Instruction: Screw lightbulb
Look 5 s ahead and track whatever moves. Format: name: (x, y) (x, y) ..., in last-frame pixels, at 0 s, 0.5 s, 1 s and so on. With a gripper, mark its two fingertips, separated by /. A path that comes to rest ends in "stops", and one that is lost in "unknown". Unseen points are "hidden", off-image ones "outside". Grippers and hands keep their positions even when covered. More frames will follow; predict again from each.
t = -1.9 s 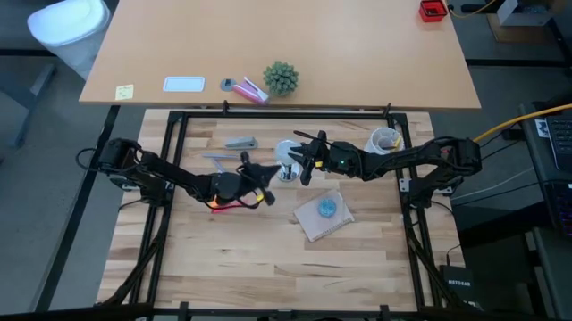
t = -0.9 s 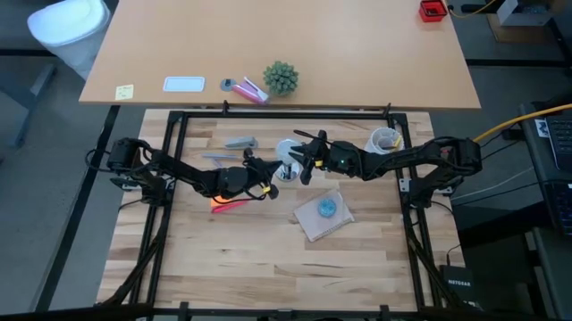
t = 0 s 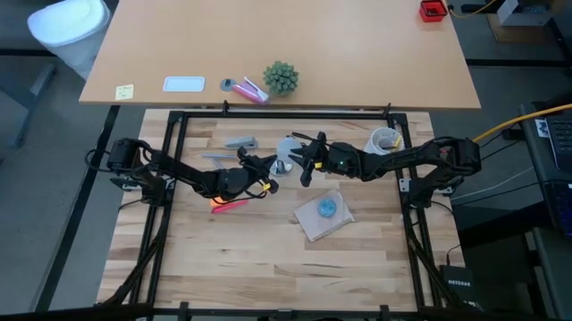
round white bulb socket: (280, 165) (279, 165) (279, 165) (283, 166) (288, 170) (290, 171) stops
robot's left gripper: (277, 156)/(277, 156) (263, 154)/(263, 154) (273, 154)/(273, 154) (280, 160)/(280, 160) (284, 161)/(284, 161) (291, 163)/(291, 163) (290, 164)/(290, 164) (289, 165)/(289, 165) (285, 158)/(285, 158) (271, 154)/(271, 154) (282, 150)/(282, 150)

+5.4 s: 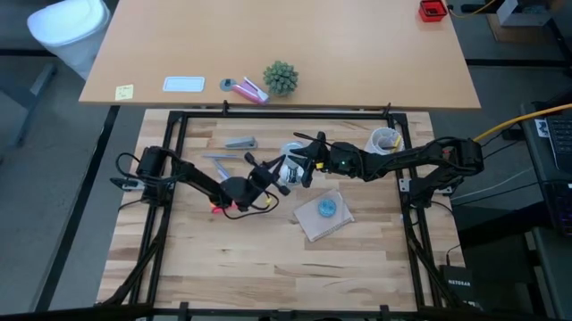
robot's right gripper: (289, 157)/(291, 153) (289, 157)/(291, 153) (289, 157)/(290, 153) (288, 157)/(290, 152) (288, 156)/(290, 152) (288, 155)/(290, 150) (288, 153)/(290, 149) (290, 149)/(292, 144) (304, 138)/(307, 134) (305, 136)/(308, 132) (304, 139)/(304, 139)

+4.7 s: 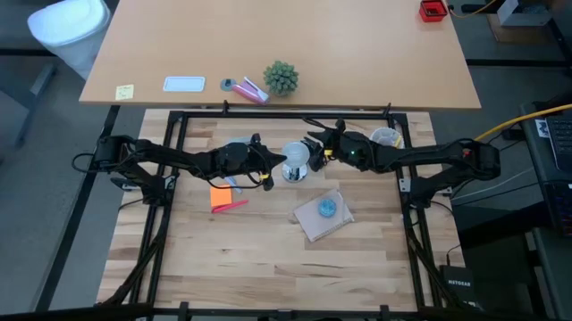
robot's right gripper: (305, 136)/(308, 133) (304, 141)/(304, 140) (302, 145)/(302, 144) (302, 145)/(303, 145) (302, 145)/(302, 145) (302, 145)/(302, 145) (302, 147)/(303, 146) (301, 152)/(301, 151) stops

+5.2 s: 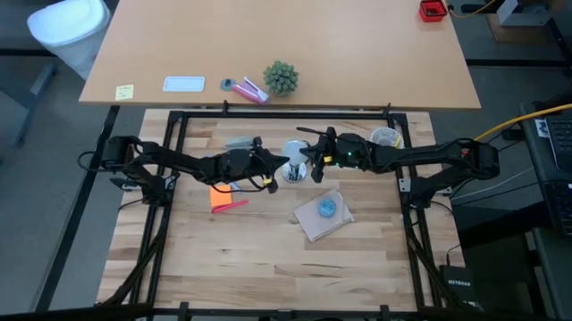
robot's right gripper: (301, 152)/(301, 152) (299, 150)/(299, 149) (300, 146)/(300, 146) (304, 137)/(304, 137) (305, 141)/(305, 141) (305, 142)/(305, 142) (305, 142)/(305, 142) (305, 142)/(305, 142) (305, 142)/(305, 142) (304, 144)/(305, 144) (303, 149)/(303, 149)

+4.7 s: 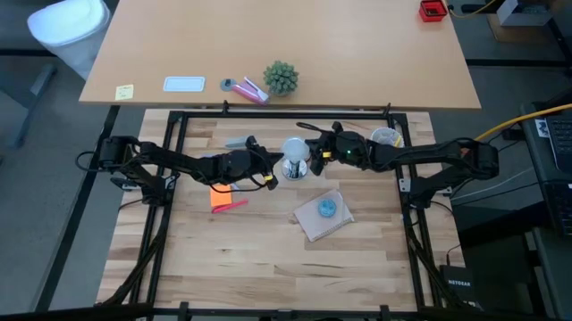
robot's right gripper: (305, 145)/(305, 145) (300, 155)/(301, 155) (300, 156)/(300, 155) (301, 153)/(301, 152) (300, 150)/(300, 150) (300, 150)/(300, 150) (300, 150)/(300, 149) (300, 149)/(300, 149) (301, 142)/(301, 142) (304, 138)/(304, 138) (305, 138)/(305, 138)

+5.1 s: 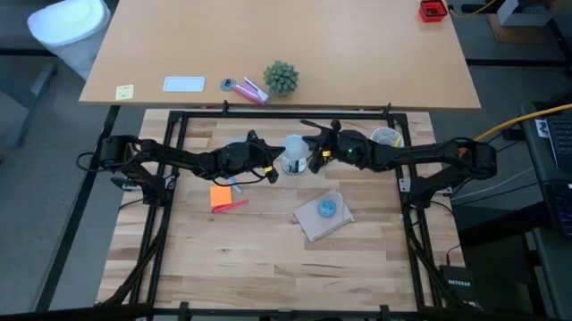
robot's left gripper: (285, 149)/(285, 149) (285, 149)/(285, 149) (285, 148)/(285, 148) (288, 153)/(288, 153) (286, 157)/(286, 157) (284, 150)/(284, 150) (281, 144)/(281, 144) (280, 138)/(280, 138) (285, 146)/(285, 146) (290, 155)/(290, 155) (289, 155)/(289, 155)
robot's right gripper: (303, 138)/(304, 137) (301, 140)/(301, 140) (302, 140)/(302, 139) (302, 139)/(302, 139) (302, 140)/(302, 139) (302, 141)/(302, 140) (298, 149)/(298, 148) stops

